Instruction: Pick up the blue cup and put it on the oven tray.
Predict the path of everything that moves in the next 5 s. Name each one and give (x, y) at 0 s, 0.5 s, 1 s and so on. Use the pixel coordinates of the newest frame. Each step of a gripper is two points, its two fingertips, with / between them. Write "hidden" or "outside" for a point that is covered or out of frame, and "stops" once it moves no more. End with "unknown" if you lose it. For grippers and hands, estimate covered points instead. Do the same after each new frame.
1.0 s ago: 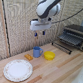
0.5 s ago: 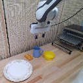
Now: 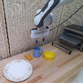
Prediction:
blue cup: (37, 52) (37, 52) (37, 52) (37, 52) (35, 52) (35, 47) (38, 39) (42, 31) (48, 27) (55, 25) (61, 26)
gripper: (44, 41)/(37, 42) (43, 45)/(38, 47) (43, 48)/(37, 50) (41, 49)/(37, 51) (38, 50)/(38, 50) (38, 45)/(38, 45) (40, 36)/(39, 36) (46, 30)/(45, 30) (52, 26)/(51, 26) (59, 24)/(59, 24) (65, 25)/(65, 25)

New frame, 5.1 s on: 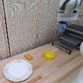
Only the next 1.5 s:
blue cup: (62, 26) (66, 29) (68, 33) (69, 36)
gripper: (66, 26)/(66, 26) (70, 28)/(70, 28) (73, 32)/(73, 32) (74, 35)/(74, 35)

